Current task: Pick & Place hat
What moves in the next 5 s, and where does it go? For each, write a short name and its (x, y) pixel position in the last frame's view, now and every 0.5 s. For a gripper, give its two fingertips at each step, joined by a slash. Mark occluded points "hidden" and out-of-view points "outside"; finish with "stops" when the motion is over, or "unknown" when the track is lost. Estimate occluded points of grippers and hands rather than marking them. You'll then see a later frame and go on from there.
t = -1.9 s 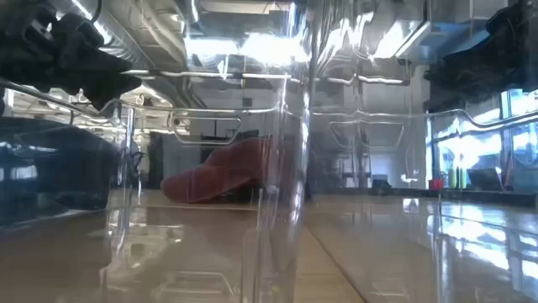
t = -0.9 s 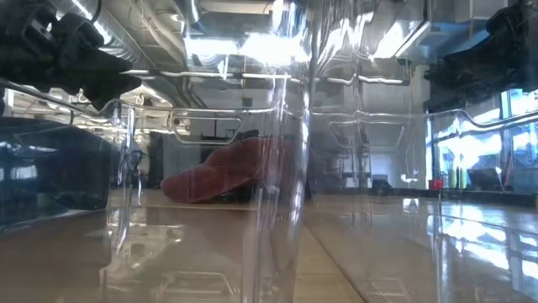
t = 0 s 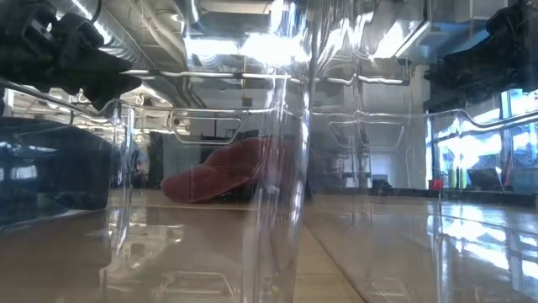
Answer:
maroon baseball cap: (234, 171) (234, 171) (234, 171) (234, 171) (234, 171) (234, 171) (234, 171) (234, 171) (234, 171) (257, 144) (295, 100)
left gripper: (132, 65)/(142, 82) (132, 65)/(142, 82) (133, 51)/(143, 69) (144, 39)/(149, 56) (147, 37)/(151, 54) (148, 38)/(151, 56) (148, 42)/(151, 60) (149, 51)/(151, 67) (149, 59)/(151, 75) (150, 65)/(150, 80) (151, 69)/(149, 83)
right gripper: (424, 76)/(423, 105) (424, 76)/(423, 105) (424, 69)/(423, 105) (424, 50)/(422, 104) (408, 52)/(410, 103) (387, 59)/(395, 101) (368, 75)/(379, 109) (349, 104)/(363, 132) (331, 132)/(347, 155) (327, 113)/(343, 131) (333, 64)/(348, 75)

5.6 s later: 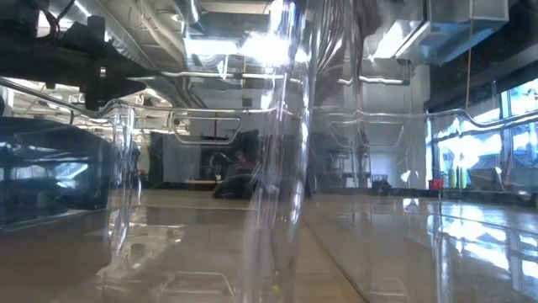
maroon baseball cap: (340, 46) (370, 54) (400, 61) (411, 70) (398, 86) (391, 111) (393, 124) stops
left gripper: (151, 74)/(147, 86) (150, 79)/(146, 91) (149, 84)/(145, 97) (148, 88)/(144, 100) (149, 92)/(144, 103) (151, 100)/(145, 109) (151, 100)/(145, 109) (155, 91)/(152, 104) (155, 88)/(149, 104) (151, 72)/(147, 96) (123, 74)/(123, 99)
right gripper: (340, 4)/(353, 8) outside outside outside outside outside (391, 25)/(403, 27) (391, 25)/(403, 27) (388, 25)/(409, 27) (379, 22)/(418, 26) (374, 19)/(421, 24)

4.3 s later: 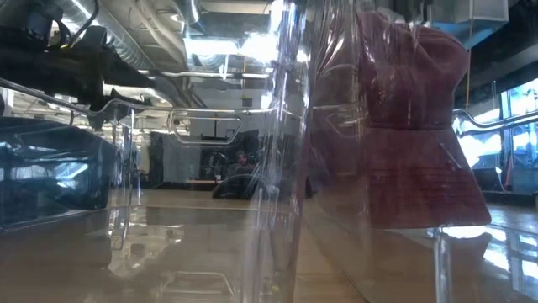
dark navy baseball cap: (50, 169) (50, 169) (50, 169) (50, 169) (52, 172) (52, 171) (56, 164) (83, 122) (129, 42) hidden hidden
left gripper: (156, 83)/(145, 105) (143, 54)/(150, 83) (94, 105)/(84, 122) (84, 126)/(55, 139) (71, 130)/(55, 139) (64, 127)/(50, 134) (63, 116)/(50, 122) (77, 84)/(63, 89) outside outside outside

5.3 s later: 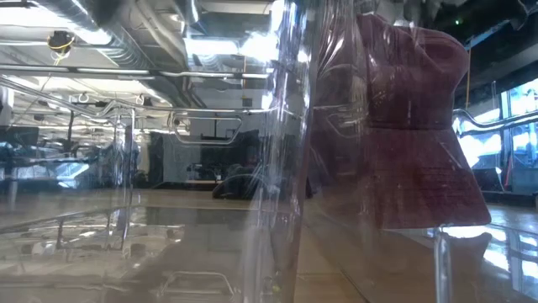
dark navy baseball cap: (105, 4) (164, 80) (163, 131) (185, 134) (192, 138) stops
left gripper: outside outside (196, 38)/(187, 38) (212, 70)/(204, 70) (217, 65)/(201, 62) (222, 34)/(196, 28) (232, 21)/(201, 20) (236, 56)/(208, 64) (228, 97)/(205, 104) (226, 134)/(204, 137) (228, 141)/(214, 144)
right gripper: (374, 21)/(420, 29) (368, 33)/(409, 38) (366, 40)/(403, 44) (366, 42)/(403, 46) (366, 42)/(403, 46) (366, 44)/(402, 48) (364, 51)/(397, 55) (359, 57)/(393, 61) (355, 63)/(389, 67) (353, 67)/(387, 72) (353, 67)/(387, 72)

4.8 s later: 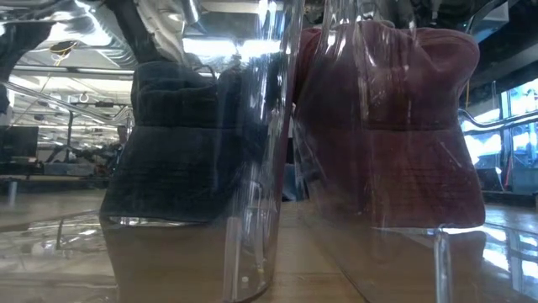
dark navy baseball cap: (266, 171) hidden hidden hidden hidden hidden hidden hidden (235, 55) (216, 56) (193, 57)
left gripper: (231, 151)/(214, 154) (223, 126)/(214, 129) (223, 125)/(214, 128) (223, 136)/(213, 138) (223, 150)/(211, 152) (221, 150)/(213, 152) (221, 122)/(213, 124) (223, 85)/(215, 88) (233, 21)/(225, 23) outside outside
right gripper: (353, 67)/(387, 72) (353, 67)/(387, 72) (353, 67)/(387, 72) (353, 67)/(387, 72) (353, 67)/(387, 72) (353, 67)/(387, 72) (353, 67)/(387, 72) (353, 67)/(387, 72) (353, 67)/(387, 72) (358, 65)/(389, 72) (363, 62)/(392, 72)

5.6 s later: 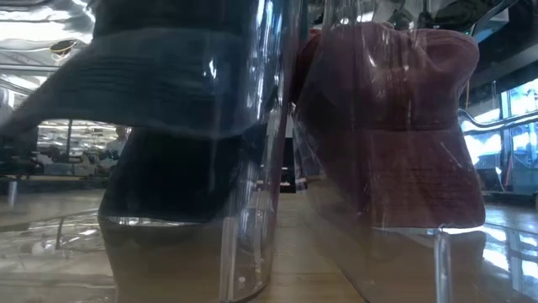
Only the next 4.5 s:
dark navy baseball cap: (164, 59) (174, 86) (181, 103) (182, 117) stops
left gripper: outside outside outside (206, 5)/(178, 10) outside outside outside (126, 46)/(126, 67) (130, 67)/(134, 86) (134, 82)/(136, 101)
right gripper: (370, 59)/(395, 72) (370, 59)/(395, 72) (370, 59)/(395, 72) (370, 59)/(395, 72) (370, 55)/(395, 72) (385, 59)/(403, 81) (401, 63)/(411, 90) (416, 67)/(419, 99) (422, 67)/(422, 99) (424, 77)/(423, 107)

